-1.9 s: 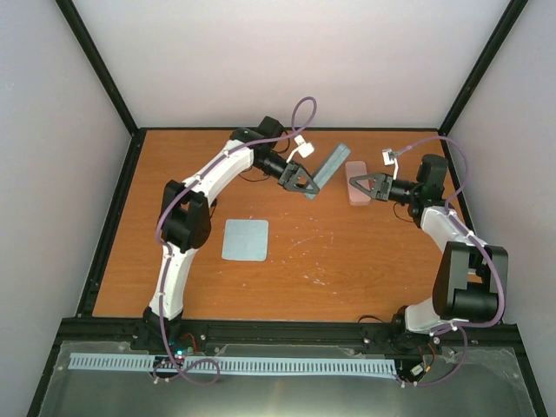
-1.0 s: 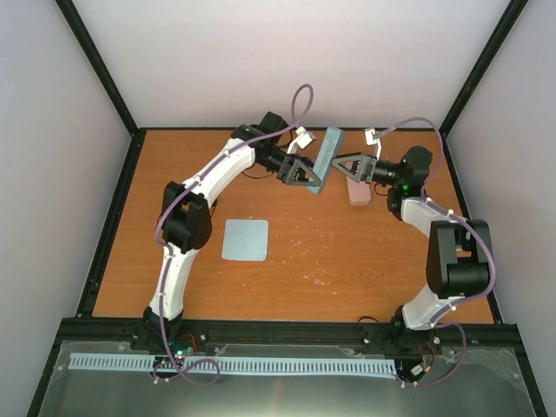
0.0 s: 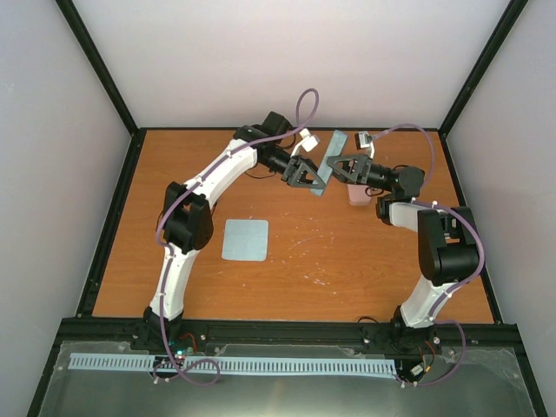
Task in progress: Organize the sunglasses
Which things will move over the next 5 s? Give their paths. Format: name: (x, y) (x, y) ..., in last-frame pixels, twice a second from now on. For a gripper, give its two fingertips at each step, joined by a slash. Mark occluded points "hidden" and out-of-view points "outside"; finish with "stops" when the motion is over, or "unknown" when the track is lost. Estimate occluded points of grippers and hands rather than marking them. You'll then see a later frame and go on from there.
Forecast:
grey glasses case with green lining: (329, 162) (321, 157) (320, 156) (319, 155) (322, 156) (325, 157) (326, 158) (327, 159) (328, 162) (326, 165) (324, 160)
left gripper: (324, 189)/(325, 184) (317, 182)/(318, 178) (315, 181)/(316, 177) (316, 179)/(316, 176) (317, 180)/(318, 176) (320, 182)/(321, 178) (320, 179)/(320, 175) (317, 176)/(318, 172) (317, 178)/(317, 174) (307, 174)/(307, 170) (294, 168)/(294, 163)
right gripper: (327, 158)/(328, 163) (353, 126)/(369, 157) (339, 141)/(340, 145) (328, 156)/(328, 159) (326, 156)/(326, 160) (324, 157)/(324, 161) (323, 157)/(323, 162) (324, 158)/(324, 163) (326, 161)/(326, 166) (329, 166)/(329, 170) (327, 161)/(327, 165)

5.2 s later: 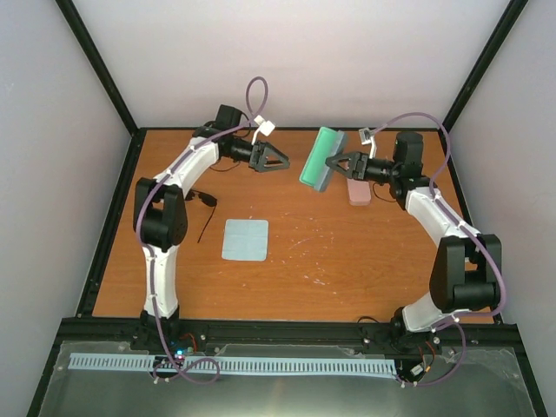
grey glasses case with green lining: (323, 159) (323, 145) (321, 147) (319, 147) (320, 136) (300, 193) (302, 200) stops
left gripper: (289, 166)/(289, 161) (300, 176)/(300, 171) (304, 164)/(304, 160) (306, 162)/(306, 159) (303, 147)/(304, 144) (281, 193)/(282, 189) (284, 203)/(286, 199) (286, 202)/(289, 197) (288, 202)/(291, 196) (285, 172)/(288, 167) (252, 189)/(254, 185)
right gripper: (326, 159)/(326, 163) (327, 147)/(327, 151) (323, 149)/(323, 153) (321, 149)/(321, 153) (337, 154)/(352, 173) (371, 166)/(378, 184) (372, 168)/(378, 187) (369, 173)/(377, 191) (368, 175)/(377, 194) (328, 189)/(339, 206) (284, 213)/(290, 221)

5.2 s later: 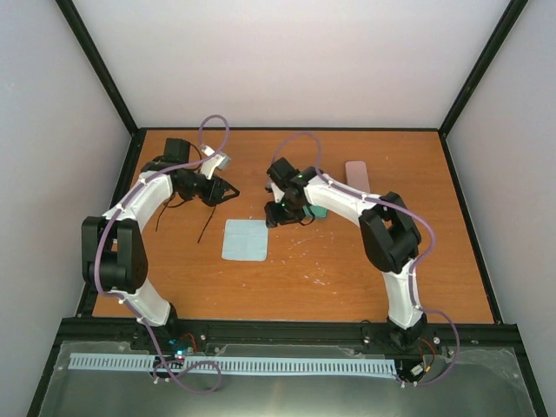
left gripper: (238, 195)/(240, 192) (238, 198)/(240, 194) (238, 201)/(239, 197) (237, 205)/(239, 202) (237, 214)/(240, 211) (238, 219)/(241, 215) (239, 220)/(241, 217) (235, 219)/(238, 215) (235, 219)/(238, 215) (238, 220)/(240, 217) (242, 222)/(244, 219)
right gripper: (266, 223)/(270, 228) (263, 221)/(268, 225) (260, 221)/(265, 226) (257, 224)/(263, 229) (258, 226)/(263, 230) (258, 224)/(263, 228) (257, 223)/(263, 227) (255, 226)/(261, 230) (254, 229)/(259, 232) (256, 231)/(261, 234) (262, 233)/(265, 235)

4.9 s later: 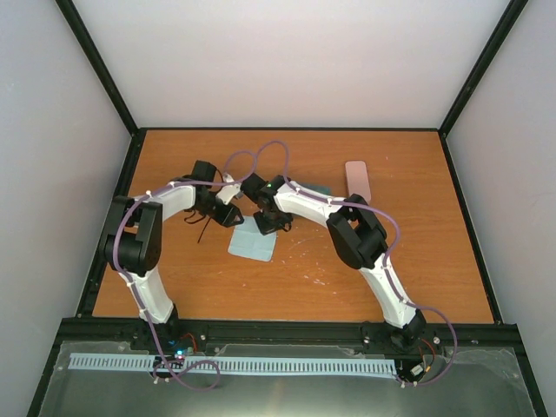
left gripper: (242, 223)/(244, 220) (242, 220)/(245, 216) (243, 219)/(246, 215) (243, 215)/(246, 212) (243, 214)/(245, 211) (242, 220)/(244, 217) (240, 225)/(242, 222) (239, 230)/(241, 227) (239, 237)/(241, 234) stops
right gripper: (261, 233)/(265, 235) (262, 232)/(266, 235) (262, 231)/(266, 233) (263, 229)/(266, 232) (264, 229)/(268, 232) (267, 233)/(270, 235) (267, 239)/(270, 241) (265, 245)/(269, 247) (265, 252)/(270, 255) (266, 243)/(271, 247) (265, 243)/(270, 247)

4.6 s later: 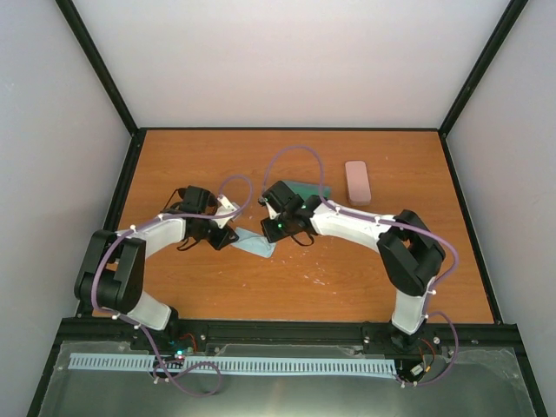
light blue cleaning cloth: (254, 242) (253, 244) (252, 244) (252, 244) (255, 243) (256, 242) (257, 242) (259, 242) (269, 236) (280, 230) (291, 224)
left gripper: (237, 241)/(239, 237) (238, 241)/(240, 237) (239, 232)/(241, 228) (239, 229)/(241, 226) (241, 230)/(243, 226) (243, 231)/(245, 228) (244, 233)/(246, 230) (245, 234)/(247, 232) (256, 228)/(257, 226) (267, 221)/(268, 219) (278, 215)/(280, 212)
right gripper: (266, 240)/(271, 243) (264, 245)/(270, 248) (266, 249)/(271, 251) (266, 249)/(270, 252) (268, 249)/(271, 251) (268, 248)/(272, 251) (269, 248)/(273, 250) (270, 247)/(274, 249) (278, 241)/(282, 243) (287, 234)/(290, 236) (296, 227)/(300, 229)

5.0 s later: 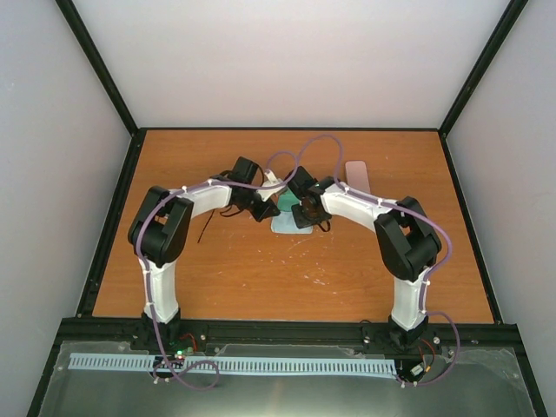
light blue cleaning cloth: (292, 223) (300, 214) (301, 209) (302, 206) stops
left gripper: (279, 215)/(281, 212) (285, 204)/(287, 202) (288, 200)/(289, 197) (289, 199)/(291, 196) (287, 204)/(290, 200) (258, 196)/(261, 190) (193, 190)/(197, 177) (171, 213)/(176, 195) (167, 222)/(174, 204) (165, 224)/(172, 208) (170, 223)/(176, 208)
right gripper: (297, 227)/(301, 228) (309, 216)/(313, 218) (311, 210)/(315, 212) (312, 206)/(317, 208) (310, 206)/(316, 208) (293, 202)/(300, 205) (257, 194)/(263, 197) (243, 191)/(248, 193) (242, 190)/(248, 193) (241, 191)/(246, 194) (226, 188)/(236, 194)

